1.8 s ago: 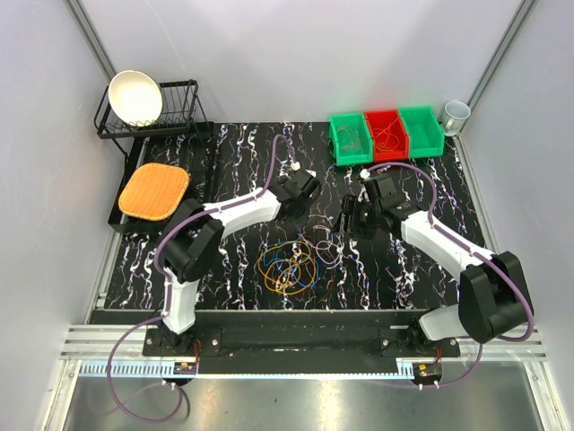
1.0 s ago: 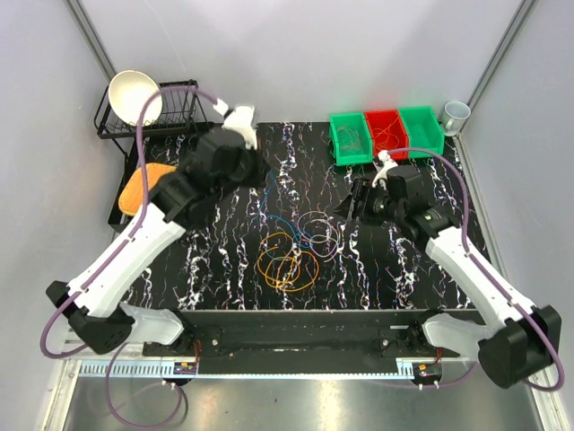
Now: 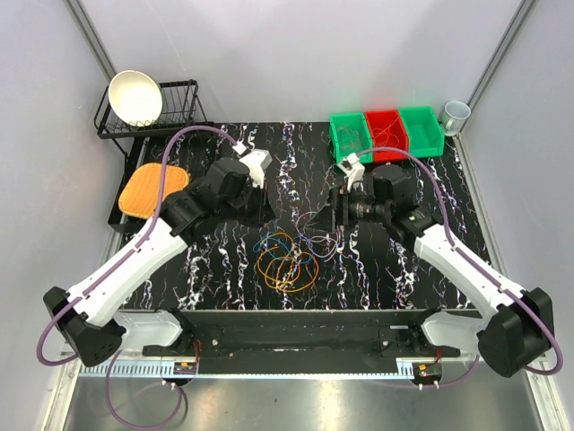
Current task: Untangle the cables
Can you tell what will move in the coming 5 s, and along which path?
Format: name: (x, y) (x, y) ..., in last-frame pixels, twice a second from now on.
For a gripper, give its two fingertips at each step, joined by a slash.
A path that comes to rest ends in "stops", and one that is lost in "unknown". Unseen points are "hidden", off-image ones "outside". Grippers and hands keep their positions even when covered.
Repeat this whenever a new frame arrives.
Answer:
thin dark brown cable: (316, 233) (316, 233) (316, 233) (316, 233) (316, 233) (318, 224) (331, 169) (357, 115) (376, 63) (395, 65) (413, 68)
left gripper: (272, 220)/(274, 218) (278, 210)/(280, 208) (282, 199)/(283, 197) (284, 200)/(286, 198) (292, 202)/(295, 193) (275, 210)/(282, 201) (249, 235)/(256, 222) (240, 255)/(243, 236) (238, 260)/(239, 239) stops
right gripper: (307, 226)/(317, 214) (305, 232)/(312, 219) (301, 235)/(307, 223) (301, 234)/(307, 222) (306, 227)/(308, 224) (313, 214)/(315, 211) (332, 162)/(333, 160) (363, 102)/(365, 98) (391, 25)/(393, 22) (411, 23)/(412, 20) (434, 25)/(436, 22)

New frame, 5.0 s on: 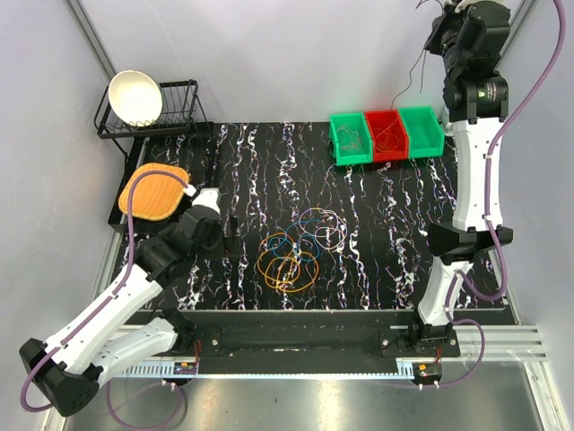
thin dark brown cable: (411, 68) (429, 66) (438, 68) (433, 71) (430, 88) (425, 106) (423, 111) (420, 119) (417, 126) stops
right gripper: (432, 23)/(434, 21) (447, 39)/(449, 37) (446, 53)/(447, 50) (442, 54)/(444, 51) (431, 79)/(433, 76) (425, 102)/(427, 100) (422, 111)/(424, 108) (417, 126)/(419, 123) (413, 138)/(415, 135) (419, 130)/(414, 123) (418, 122)/(407, 113)

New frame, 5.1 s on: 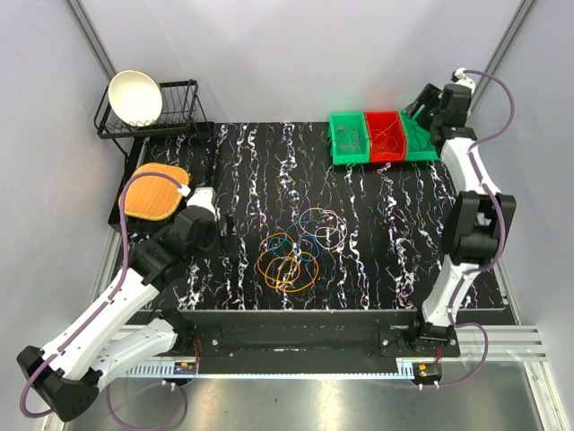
blue cable: (293, 240) (293, 240) (293, 240) (293, 240) (294, 240) (297, 239) (301, 224) (304, 183) (309, 196) stops
left gripper: (234, 257)/(236, 236) (261, 265)/(267, 245) (288, 276)/(298, 256) (303, 279)/(312, 258) (305, 269)/(314, 252) (305, 246)/(313, 240) (307, 216)/(311, 214) (292, 187)/(295, 187) (296, 195)/(299, 194) (298, 193)/(302, 192) (297, 199)/(302, 197)
right gripper: (417, 121)/(405, 111) (371, 178)/(360, 170) (356, 211)/(345, 201) (355, 222)/(343, 211) (355, 224)/(343, 213) (355, 224)/(343, 213) (357, 222)/(343, 210) (359, 217)/(342, 199) (340, 224)/(323, 212) (330, 225)/(315, 216) (324, 207)/(313, 200)

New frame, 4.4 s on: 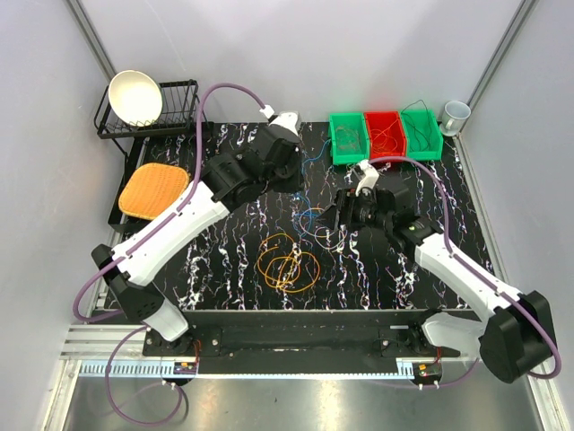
blue cable: (309, 196) (311, 198) (313, 200) (316, 203) (318, 184) (321, 164) (347, 135) (359, 122) (365, 114) (354, 124) (350, 134)
left gripper: (298, 192)/(301, 191) (297, 198)/(302, 196) (296, 203)/(303, 201) (295, 209)/(304, 205) (267, 229)/(273, 218) (239, 251)/(241, 232) (215, 260)/(215, 241) stops
right gripper: (331, 230)/(315, 220) (325, 211)/(314, 204) (319, 193)/(312, 187) (313, 174)/(311, 171) (320, 154)/(319, 151) (327, 134)/(326, 132) (351, 110)/(350, 108) (359, 95)/(359, 92) (365, 80)/(364, 77) (356, 91)/(355, 89) (348, 114)/(347, 111)

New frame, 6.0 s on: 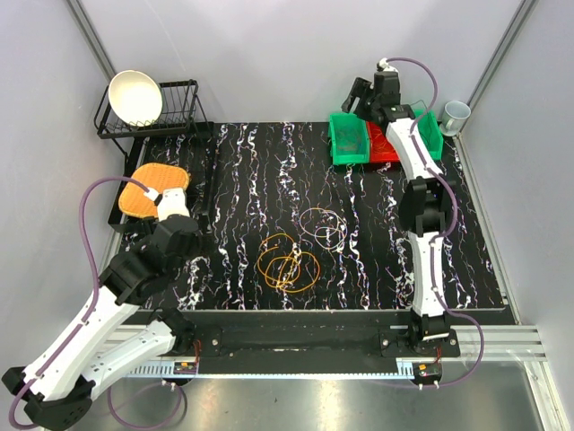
yellow-orange cable: (288, 264) (288, 264) (288, 264) (288, 264) (288, 264) (288, 264) (287, 263) (286, 260) (294, 235) (296, 234) (309, 249)
left gripper: (211, 254)/(211, 235) (210, 254)/(210, 235) (215, 253)/(215, 234) (229, 251)/(230, 232) (257, 258)/(263, 243) (284, 271)/(295, 263) (287, 272)/(296, 269) (286, 267)/(291, 265) (283, 238)/(286, 236) (282, 233)/(285, 232) (301, 236)/(304, 234)
right gripper: (355, 116)/(343, 108) (364, 142)/(352, 134) (370, 164)/(358, 156) (373, 181)/(360, 173) (366, 203)/(353, 194) (356, 219)/(343, 211) (357, 220)/(343, 213) (357, 219)/(343, 213) (354, 210)/(337, 198) (351, 207)/(331, 193) (341, 215)/(325, 204)

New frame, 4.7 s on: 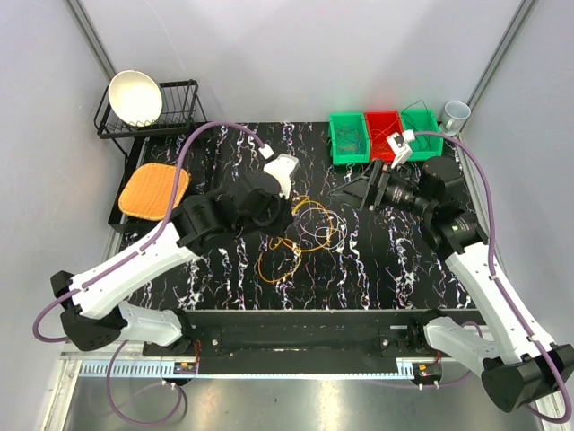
yellow-orange cable: (296, 237) (315, 255) (312, 250) (311, 237) (332, 154) (360, 105) (388, 83) (393, 97) (385, 126) (385, 130) (386, 134)
left gripper: (282, 235)/(285, 233) (309, 237)/(312, 234) (305, 230)/(308, 225) (297, 243)/(308, 227) (240, 253)/(247, 233) (225, 264)/(227, 245) (224, 265)/(226, 247) (225, 264)/(227, 245) stops
right gripper: (350, 207)/(329, 192) (337, 219)/(324, 209) (320, 228)/(318, 222) (324, 209)/(323, 206) (345, 132)/(344, 129) (378, 71)/(378, 68) (399, 50)/(399, 47) (402, 65)/(401, 62) (392, 102)/(392, 99) (394, 111)/(393, 109) (394, 122)/(393, 119)

